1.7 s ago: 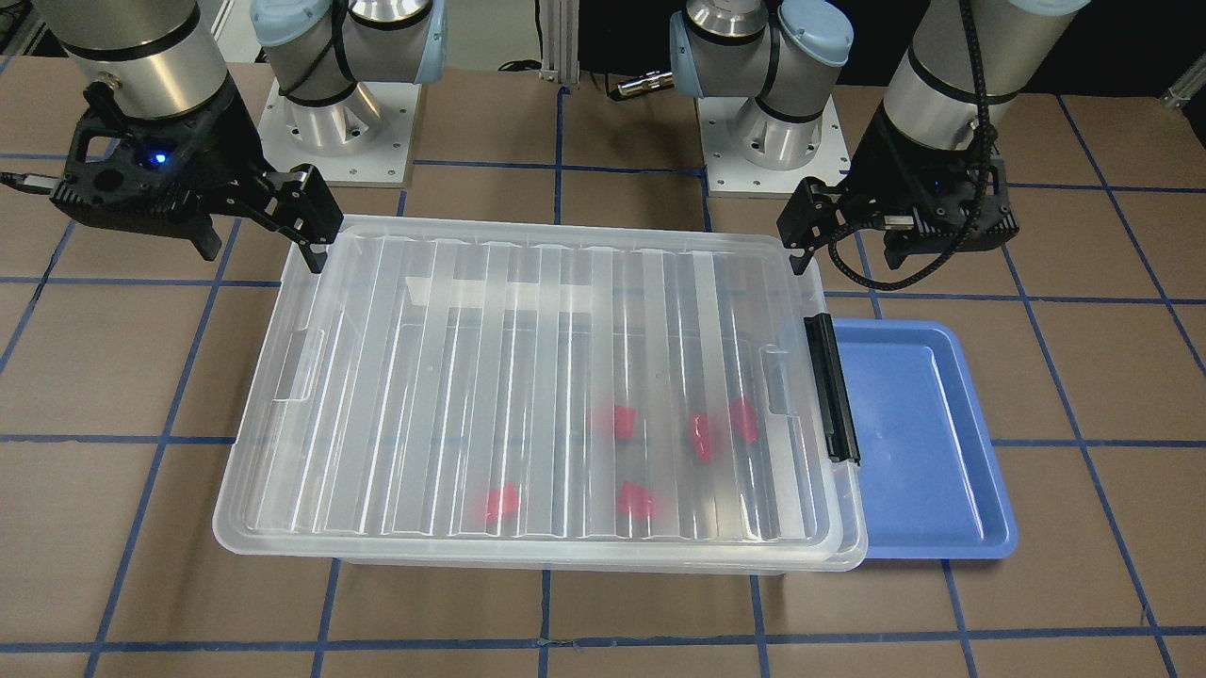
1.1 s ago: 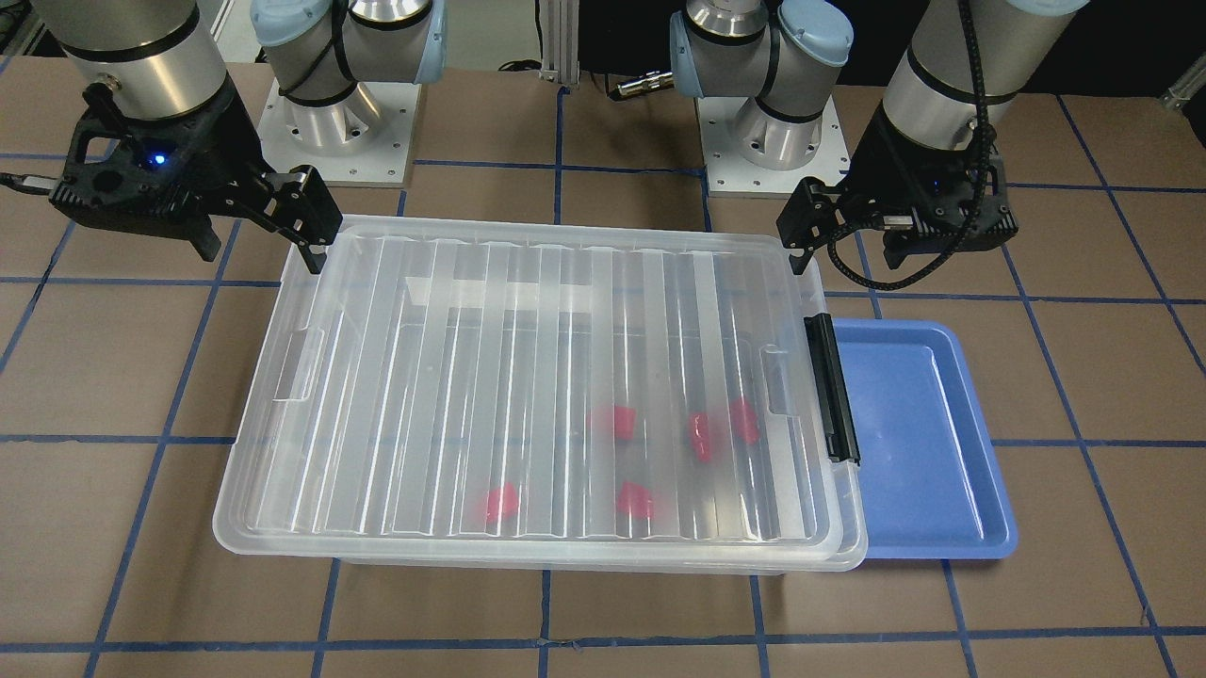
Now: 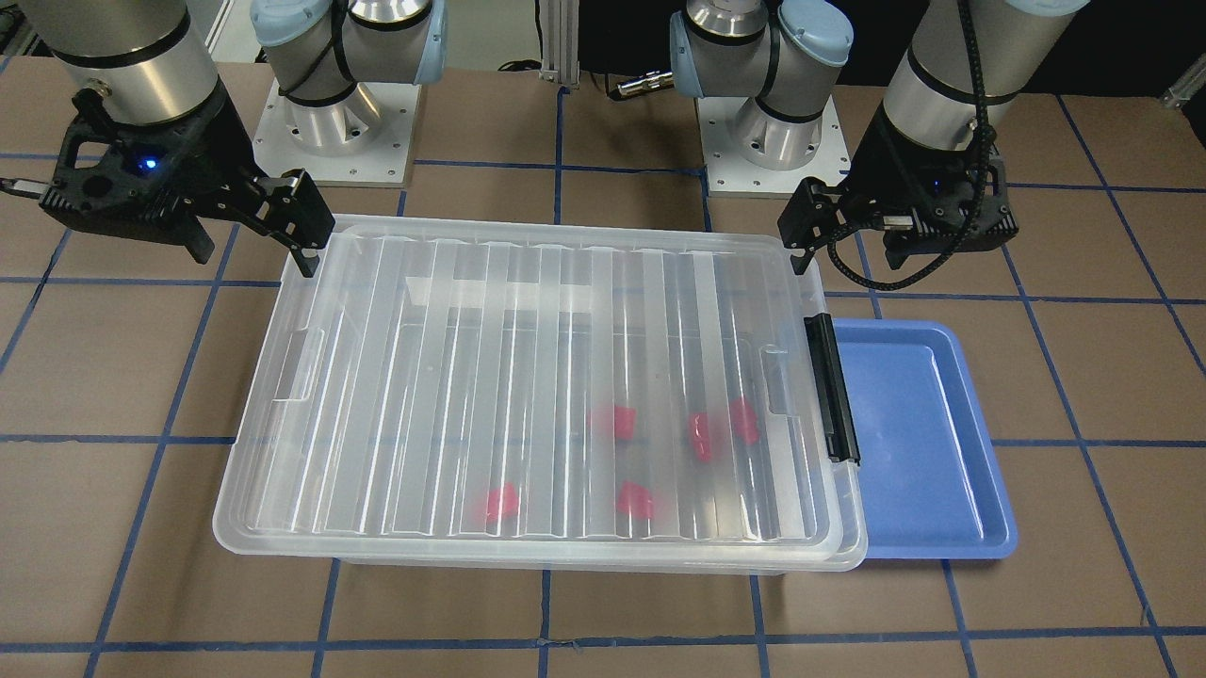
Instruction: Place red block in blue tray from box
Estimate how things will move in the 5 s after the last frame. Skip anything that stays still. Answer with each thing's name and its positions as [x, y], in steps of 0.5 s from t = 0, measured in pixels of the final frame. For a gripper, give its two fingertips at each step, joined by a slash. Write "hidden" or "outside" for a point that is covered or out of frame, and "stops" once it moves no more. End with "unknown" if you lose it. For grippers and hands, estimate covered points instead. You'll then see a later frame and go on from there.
clear plastic box lid: [535, 388] [535, 388] [535, 388] [535, 388] [522, 388] [508, 388] [481, 387] [435, 383] [372, 379] [327, 375] [302, 373]
robot's left gripper: [886, 262]/[800, 267] [886, 262]/[800, 267] [886, 262]/[800, 268] [886, 263]/[800, 268] [887, 265]/[801, 270] [888, 265]/[802, 270] [887, 264]/[801, 270] [887, 265]/[801, 270] [887, 270]/[801, 275] [889, 281]/[802, 285] [867, 298]/[783, 301]
robot's right gripper: [308, 269]/[212, 256] [282, 286]/[188, 272] [260, 329]/[171, 318] [274, 359]/[191, 351] [278, 366]/[195, 360] [270, 366]/[186, 364] [224, 365]/[139, 364] [177, 357]/[89, 360] [121, 349]/[31, 354] [75, 338]/outside [49, 330]/outside

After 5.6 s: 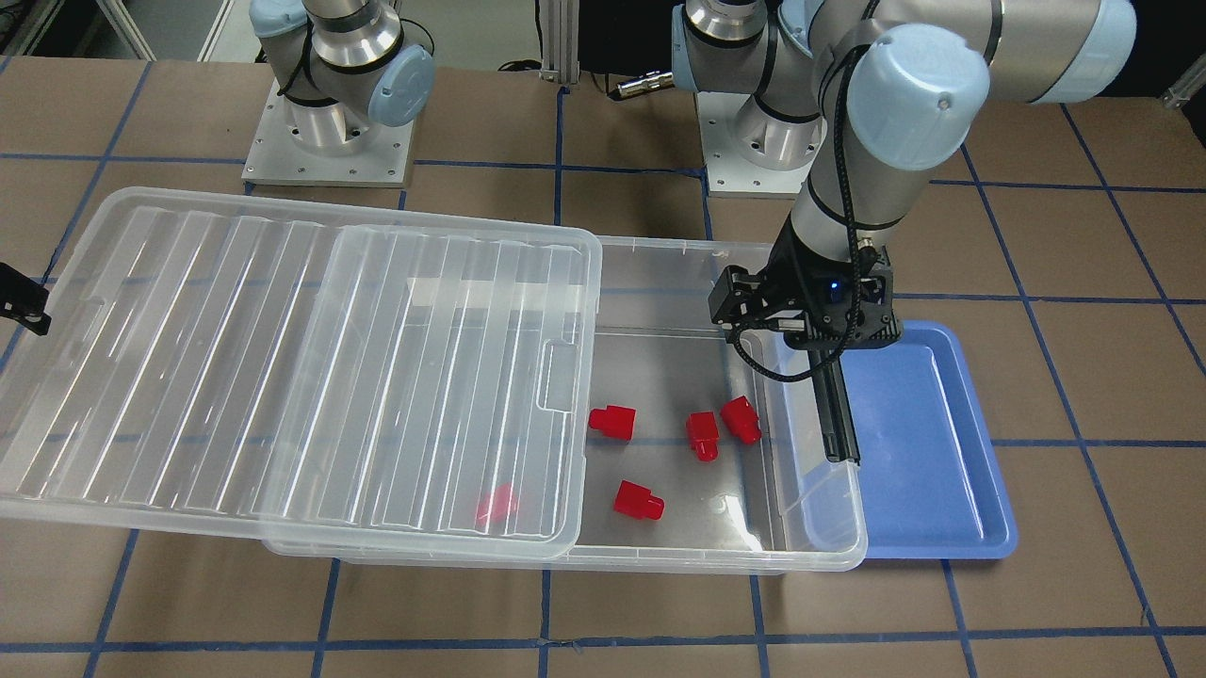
red block: [703, 435] [703, 435] [703, 435] [703, 435] [703, 435] [703, 435] [703, 435] [702, 435] [707, 432] [757, 410] [807, 389]
robot's left gripper: [802, 344]/[725, 346] [774, 372]/[713, 374] [755, 386]/[699, 387] [748, 393]/[696, 394] [730, 408]/[679, 408] [725, 415]/[675, 415] [724, 421]/[674, 421] [721, 423]/[674, 423] [709, 425]/[683, 425] [719, 423]/[699, 423] [758, 383]/[736, 384]
robot's right gripper: [33, 328]/outside [0, 308]/outside outside [41, 252]/outside [198, 262]/[94, 245] [276, 267]/[177, 246] [286, 273]/[188, 251] [290, 282]/[192, 261] [299, 290]/[200, 276] stops

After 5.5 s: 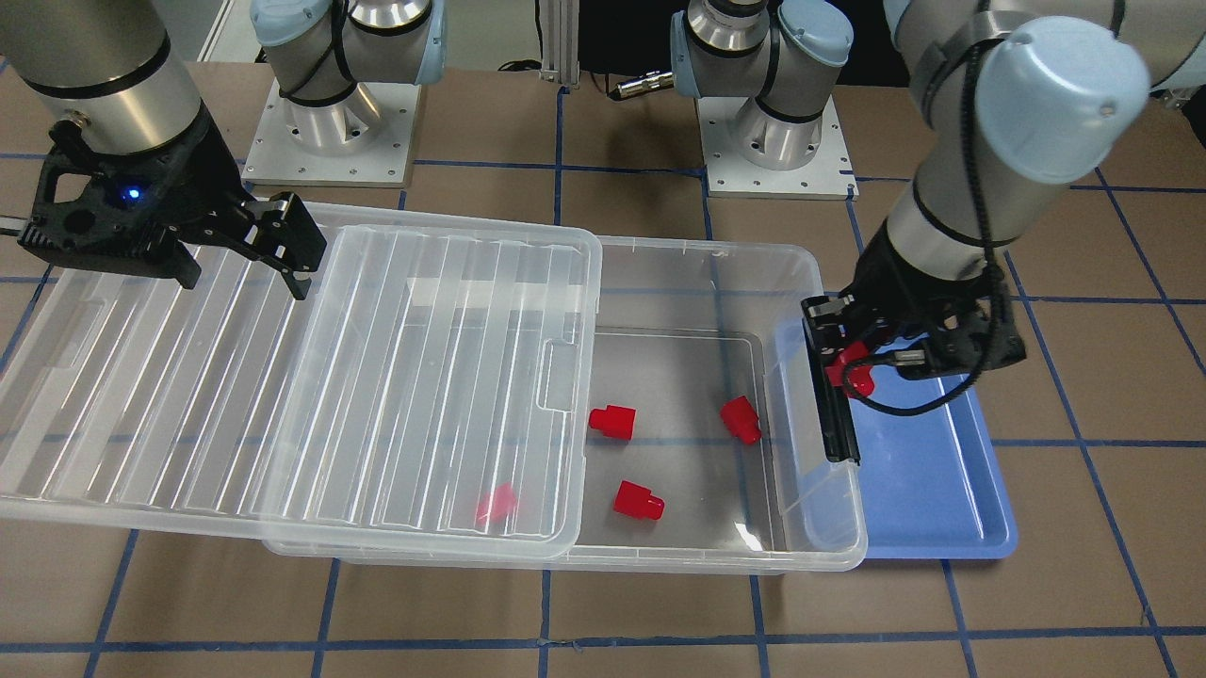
red block: [854, 369] [966, 381] [957, 398] [930, 417] [904, 435] stops
robot's left gripper: [846, 353]/[822, 357] [970, 359]/[948, 362] [968, 404]/[949, 405] [930, 425]/[912, 425] [924, 424]/[892, 424] [984, 423]/[919, 425] [1057, 369]/[979, 375] [1015, 310]/[925, 314] [922, 283]/[830, 285] [877, 261]/[788, 261] [876, 258]/[788, 258]
robot's right gripper: [301, 290]/[200, 280] [301, 291]/[201, 280] [301, 292]/[201, 281] [301, 292]/[201, 281] [301, 292]/[201, 281] [301, 292]/[200, 281] [301, 291]/[200, 281] [301, 292]/[200, 282] [300, 293]/[199, 283] [278, 297]/[176, 287] [101, 303]/outside

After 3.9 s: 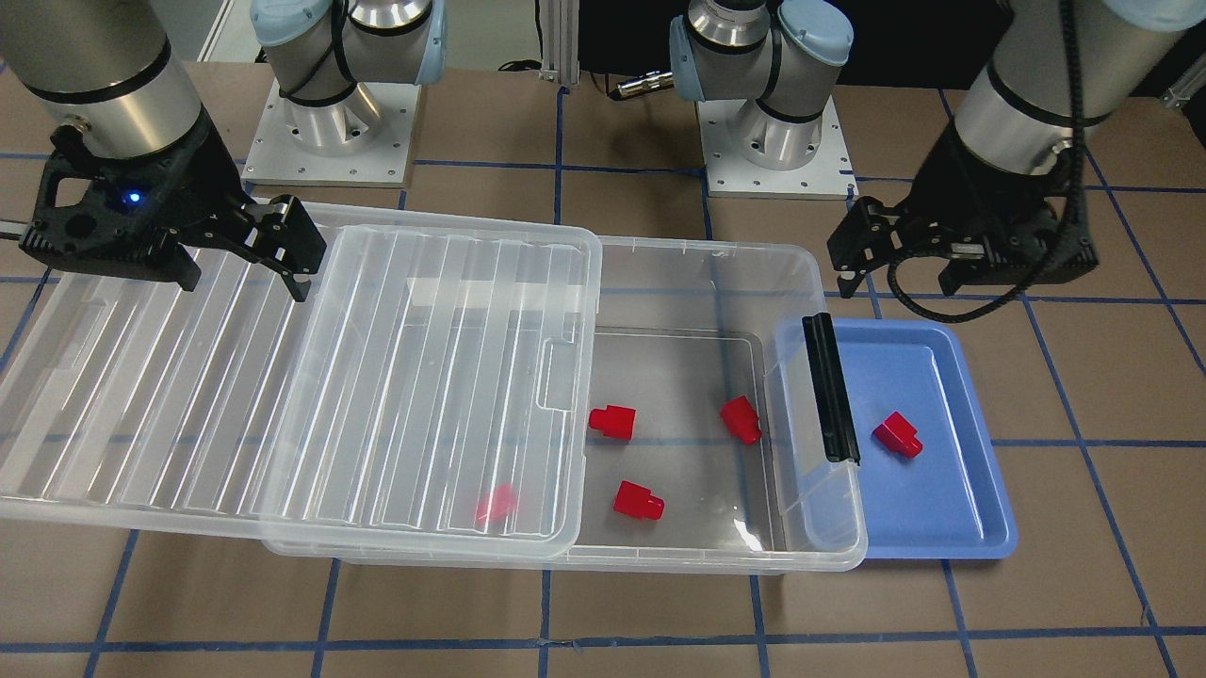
robot's left gripper: [941, 287]/[849, 289] [878, 264]/[789, 263] [875, 258]/[787, 258] [880, 261]/[792, 261] stops
robot's right gripper: [300, 292]/[200, 282] [289, 295]/[188, 285] [135, 305]/[32, 291] outside outside [19, 302]/outside [38, 306]/outside [43, 305]/outside stops

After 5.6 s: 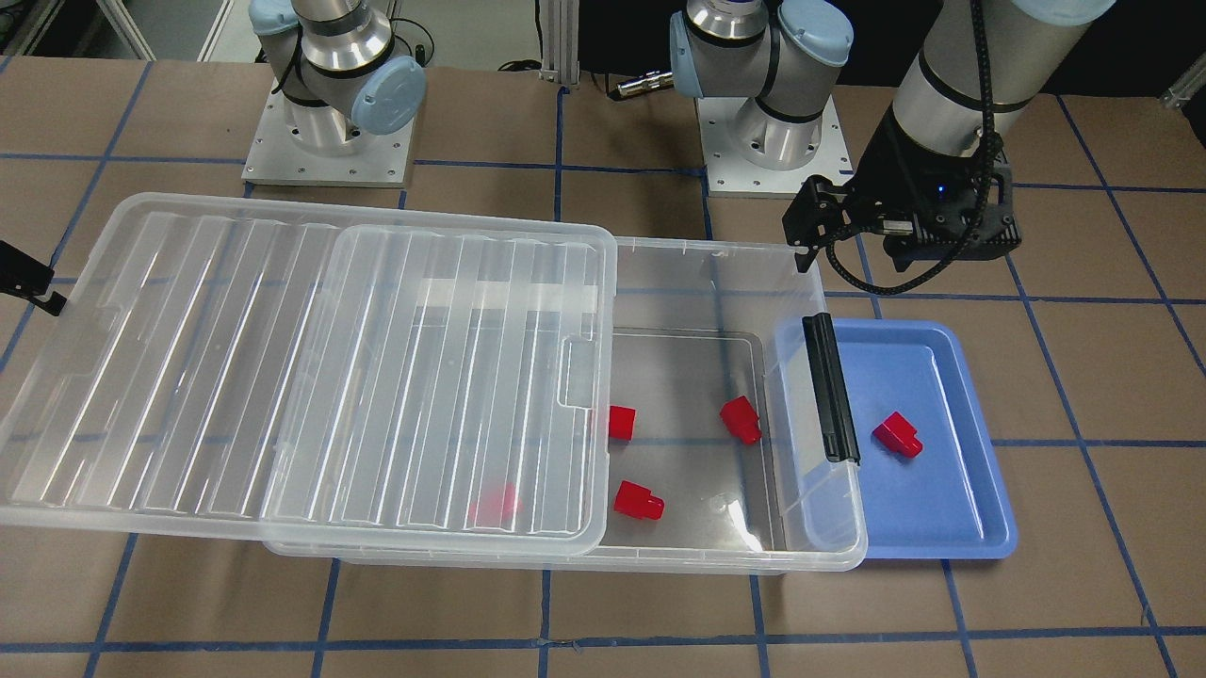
clear plastic box lid: [311, 375] [320, 376] [332, 377] [353, 379] [373, 381] [397, 383] [428, 385] [462, 386] [495, 387] [512, 388] [517, 388]
robot's right gripper: [60, 309]/outside [66, 311]/outside [78, 311]/[7, 313] [92, 313]/[21, 315] [112, 319]/[41, 319] [137, 324]/[66, 322] [165, 324]/[94, 320] [207, 326]/[137, 319] [236, 327]/[166, 318] [257, 328]/[187, 319] [265, 329]/[194, 319]

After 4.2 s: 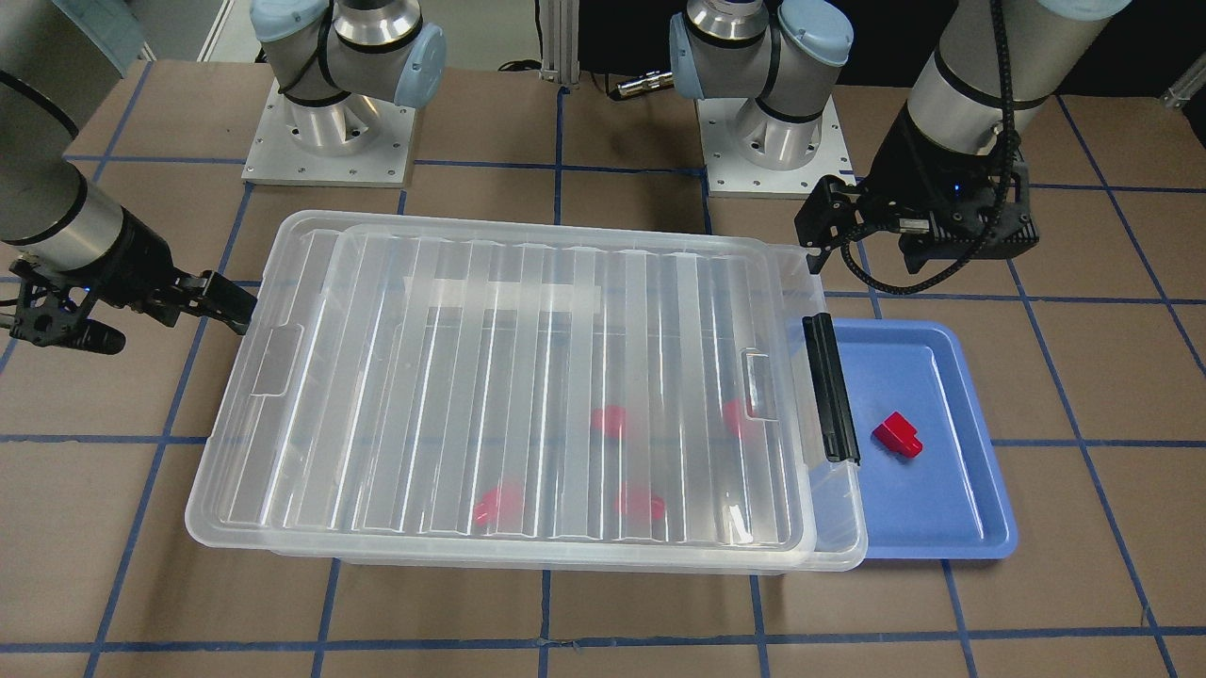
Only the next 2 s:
robot's right gripper: [248, 328]/[179, 318] [261, 328]/[191, 319] [261, 329]/[190, 319] [214, 284]/[132, 272] [277, 264]/[186, 249]

